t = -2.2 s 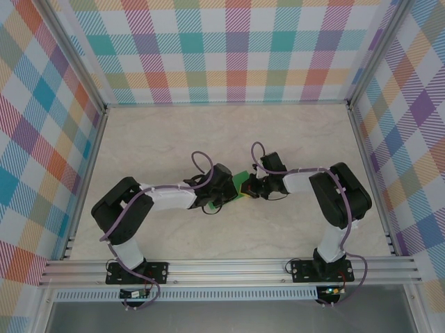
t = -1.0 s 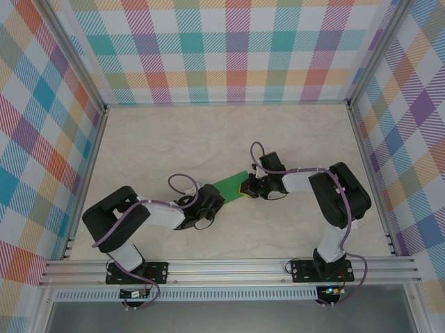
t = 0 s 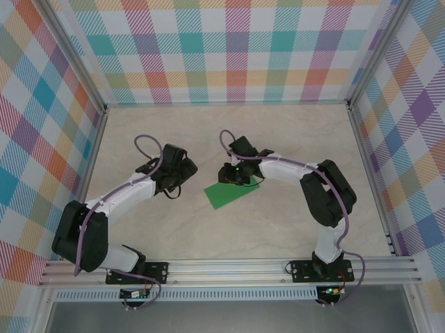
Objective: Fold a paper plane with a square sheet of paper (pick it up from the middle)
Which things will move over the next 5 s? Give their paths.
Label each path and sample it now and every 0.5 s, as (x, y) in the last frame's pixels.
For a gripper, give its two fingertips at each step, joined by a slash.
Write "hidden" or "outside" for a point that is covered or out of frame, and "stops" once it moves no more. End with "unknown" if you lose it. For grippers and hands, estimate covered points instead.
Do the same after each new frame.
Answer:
green paper sheet: (231, 189) (234, 193) (238, 198) (236, 195) (234, 190) stops
robot's left gripper: (176, 180)/(191, 169) (161, 186)/(180, 171) (170, 188)/(189, 174) (186, 197)/(202, 186) (205, 205)/(217, 197) (208, 205)/(219, 199) (210, 204)/(221, 199) (211, 206)/(222, 201) (214, 205)/(222, 201) (215, 206)/(222, 202) (224, 201)/(231, 197)
robot's right gripper: (221, 181)/(227, 181) (208, 194)/(215, 193) (228, 204)/(237, 201) (235, 197)/(247, 198) (232, 190)/(241, 191) (235, 187)/(242, 188) (239, 177)/(246, 179) (242, 175)/(248, 178) stops

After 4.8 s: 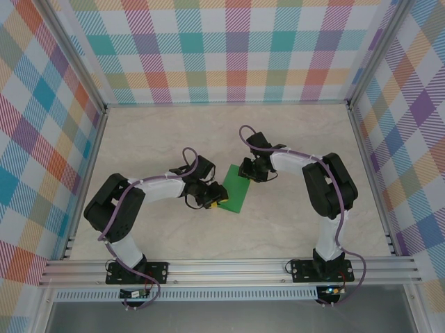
robot's left gripper: (220, 204)/(226, 200) (226, 196)/(233, 193) (227, 197)/(235, 195) (228, 200)/(234, 197) (233, 194)/(240, 191) stops
robot's right gripper: (242, 175)/(249, 178) (242, 175)/(249, 178) (242, 176)/(249, 178) (242, 176)/(249, 178) (241, 175)/(249, 178) (242, 183)/(251, 186) (239, 190)/(244, 193) (241, 191)/(242, 192) stops

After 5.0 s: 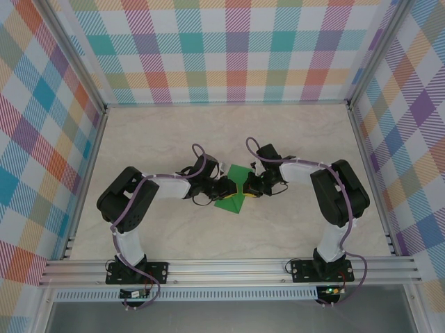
robot's left gripper: (235, 194)/(238, 192) (235, 194)/(237, 193) (234, 195)/(237, 194) (234, 196)/(237, 194) (234, 196)/(236, 195) (234, 196)/(235, 196) (233, 196)/(235, 196) (236, 188)/(238, 188) (232, 192)/(234, 191) (224, 186)/(226, 185) (224, 180)/(225, 179)

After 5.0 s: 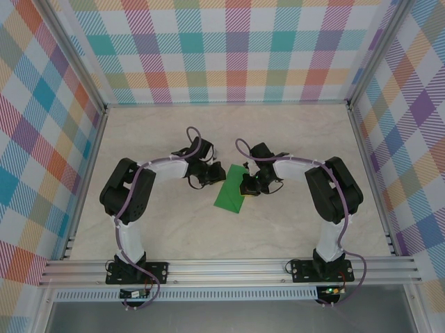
robot's left gripper: (224, 180)/(225, 179) (230, 188)/(230, 188) stops
robot's right gripper: (243, 194)/(244, 194) (242, 194)/(243, 194) (232, 194)/(232, 194) (231, 200)/(231, 200) (232, 201)/(232, 201) (235, 205)/(235, 205) (237, 207)/(237, 207) (231, 203)/(231, 203) (233, 206)/(233, 206) (236, 210)/(237, 210) (241, 209)/(241, 209)

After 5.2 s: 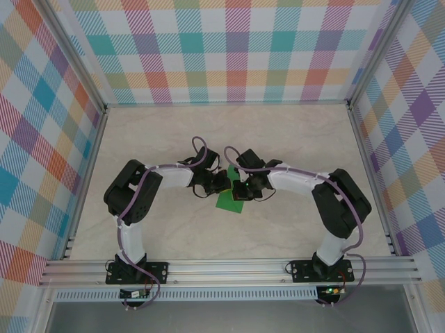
green paper sheet: (234, 189) (234, 189) (233, 189) (233, 188) (233, 187) (230, 184) (210, 177) (190, 169) (183, 168) (195, 176) (205, 183)
robot's left gripper: (230, 189)/(230, 189) (230, 189)/(230, 189) (225, 185)/(234, 182) (215, 192)/(227, 186) (223, 190)/(231, 185) (228, 192)/(233, 189) (231, 189)/(231, 189) (203, 160)/(203, 160) (189, 162)/(189, 162) (214, 183)/(214, 183) (220, 188)/(225, 191)
robot's right gripper: (235, 199)/(235, 199) (236, 204)/(236, 204) (243, 186)/(250, 188) (238, 187)/(246, 190) (241, 188)/(241, 188) (243, 188)/(243, 188) (245, 180)/(254, 183) (261, 163)/(284, 169) (268, 167)/(291, 175) (273, 168)/(297, 177) (273, 169)/(295, 179)

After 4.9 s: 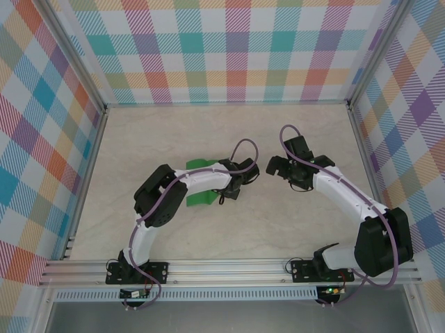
green paper sheet: (204, 182) (209, 184) (214, 185) (218, 186) (219, 186) (220, 186) (223, 185) (232, 182) (232, 187) stops
robot's left gripper: (221, 189)/(224, 190) (227, 191)/(236, 193) (232, 194)/(232, 194) (232, 194)/(232, 194) (204, 190)/(218, 186) (199, 198)/(218, 190) (211, 193)/(228, 186) (232, 183)/(245, 176) (230, 176)/(243, 168) (193, 184)/(210, 171) (180, 187)/(198, 174)
robot's right gripper: (273, 169)/(296, 178) (267, 170)/(287, 179) (247, 180)/(250, 181) (238, 180)/(239, 180) (238, 182)/(239, 183) (238, 183)/(239, 183) (238, 183)/(239, 184) (243, 182)/(246, 184) (253, 171)/(261, 175) (229, 172)/(238, 174) (222, 182)/(232, 184)

